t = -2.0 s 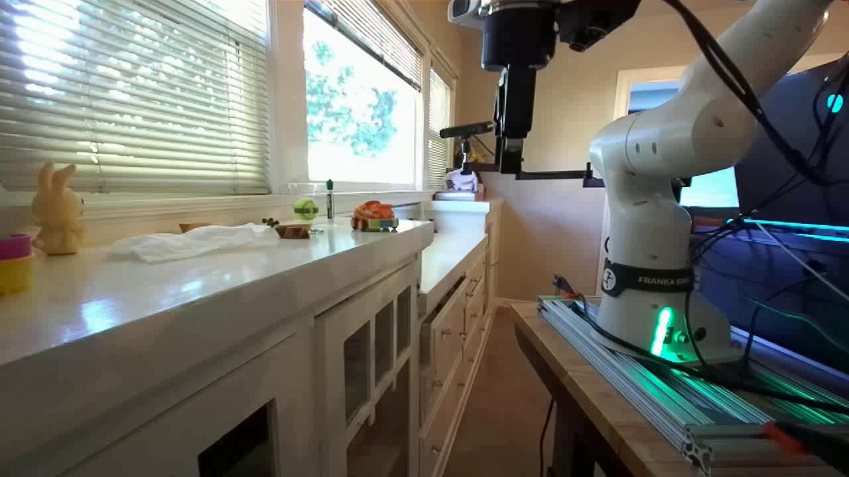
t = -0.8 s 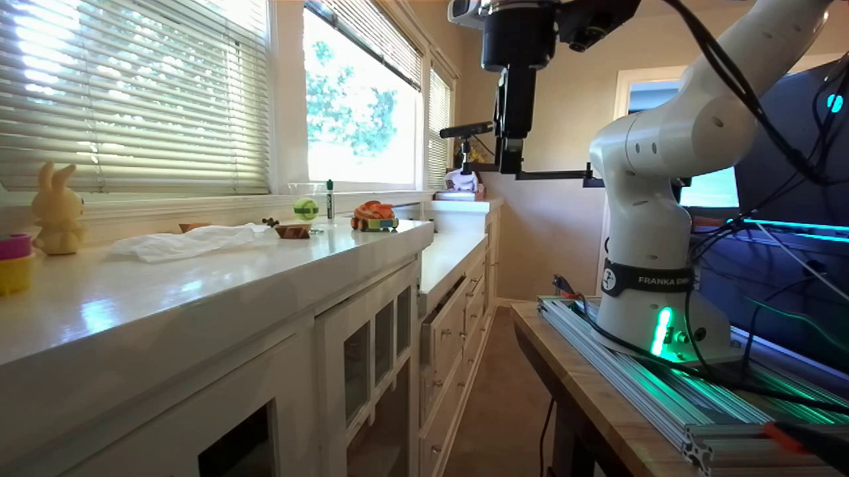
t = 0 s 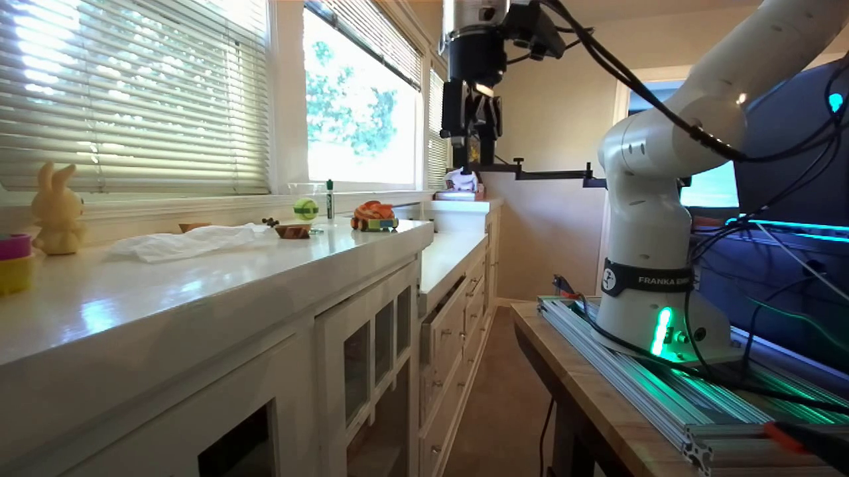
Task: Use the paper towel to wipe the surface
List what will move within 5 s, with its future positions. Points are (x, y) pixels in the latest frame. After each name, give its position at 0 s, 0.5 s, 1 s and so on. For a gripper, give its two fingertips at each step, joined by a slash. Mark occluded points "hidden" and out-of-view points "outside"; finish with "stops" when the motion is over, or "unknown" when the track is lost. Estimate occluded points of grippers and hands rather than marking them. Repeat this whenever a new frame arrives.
gripper: (486, 166)/(461, 166) (487, 173)/(458, 175) (484, 174)/(455, 177) (436, 163)/(409, 160) (429, 166)/(402, 163) (406, 154)/(381, 145) (355, 134)/(333, 114) (316, 136)/(293, 104) (316, 153)/(292, 125) (325, 161)/(303, 137) (310, 161)/(288, 138)

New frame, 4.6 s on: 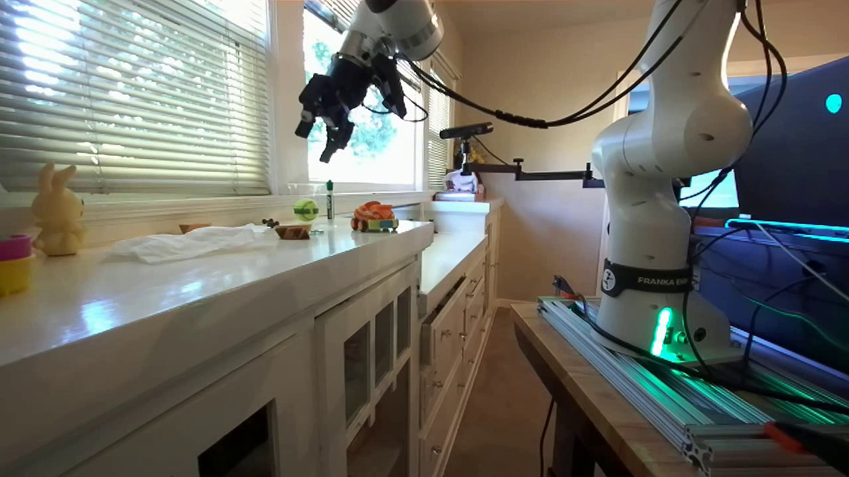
gripper: (324, 163)/(302, 139) (305, 161)/(284, 139) (279, 177)/(259, 163) (244, 180)/(223, 170) (218, 181)/(193, 171) (219, 181)/(194, 171) (226, 197)/(202, 188) (235, 222)/(212, 219) (221, 211)/(197, 208) (224, 216)/(201, 217) (210, 224)/(186, 230)

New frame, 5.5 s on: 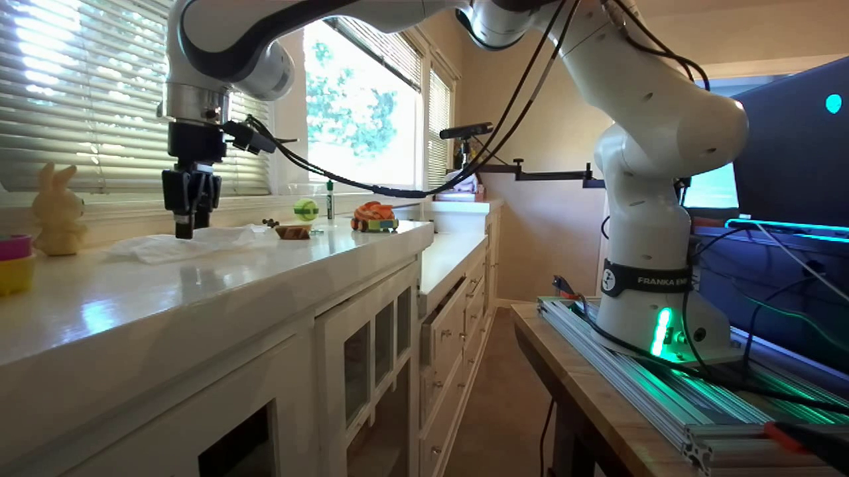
white paper towel: (195, 242) (190, 242) (185, 242) (158, 244) (142, 247) (160, 245) (199, 242) (226, 236) (239, 228) (228, 224) (169, 228)
gripper: (202, 234)/(186, 238) (196, 239)/(193, 240) (192, 239)/(191, 240) (172, 226)/(170, 226) (159, 256)/(158, 257) (173, 254)/(172, 254) (208, 250)/(206, 250) (256, 246)/(255, 247) (279, 225)/(277, 225) (248, 187)/(247, 187) (188, 174)/(186, 174)

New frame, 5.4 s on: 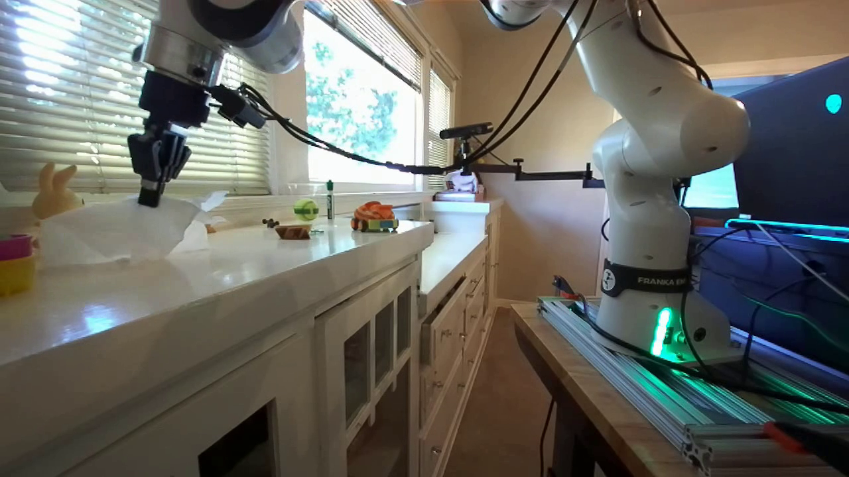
white paper towel: (122, 232) (124, 243) (148, 245) (178, 244) (208, 244) (207, 224) (201, 221) (197, 230) (194, 240) (191, 242) (187, 244)
gripper: (151, 205)/(150, 205) (148, 236)/(146, 236) (168, 252)/(167, 252) (192, 250)/(190, 250) (227, 242)/(225, 242) (230, 205)/(228, 205) (211, 179)/(210, 179) (200, 200)/(198, 200) (194, 236)/(193, 236) (191, 248)/(189, 248) (193, 245)/(191, 245)

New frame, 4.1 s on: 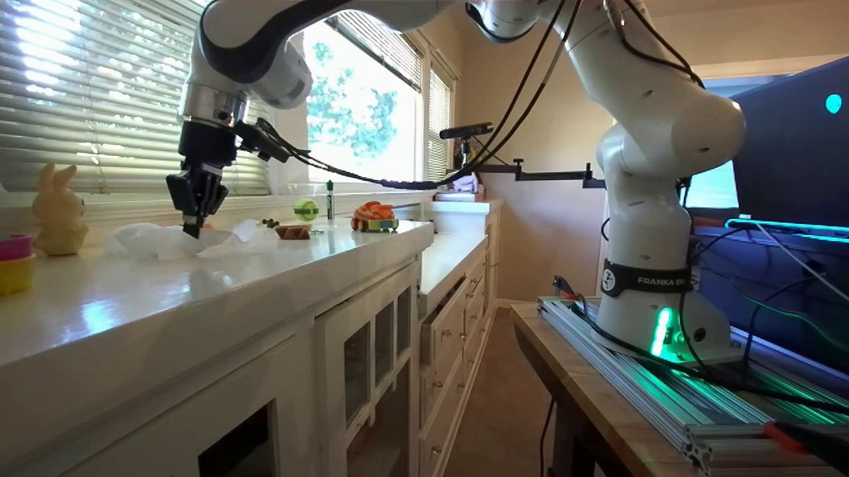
gripper: (193, 240)/(192, 240) (191, 249)/(189, 249) (193, 243)/(191, 243) (196, 216)/(177, 213) (223, 199)/(188, 190) (228, 194)/(194, 185) (228, 194)/(194, 185) (237, 196)/(202, 186) (278, 180)/(238, 171) (328, 166)/(300, 166) (306, 162)/(279, 168)

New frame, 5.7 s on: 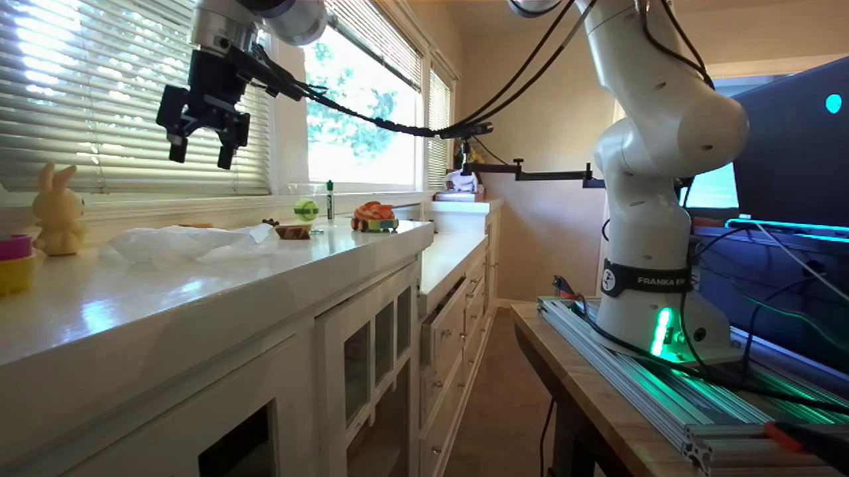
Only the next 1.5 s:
gripper: (223, 168)/(179, 162) (223, 178)/(176, 166) (251, 175)/(207, 164) (272, 171)/(229, 163)

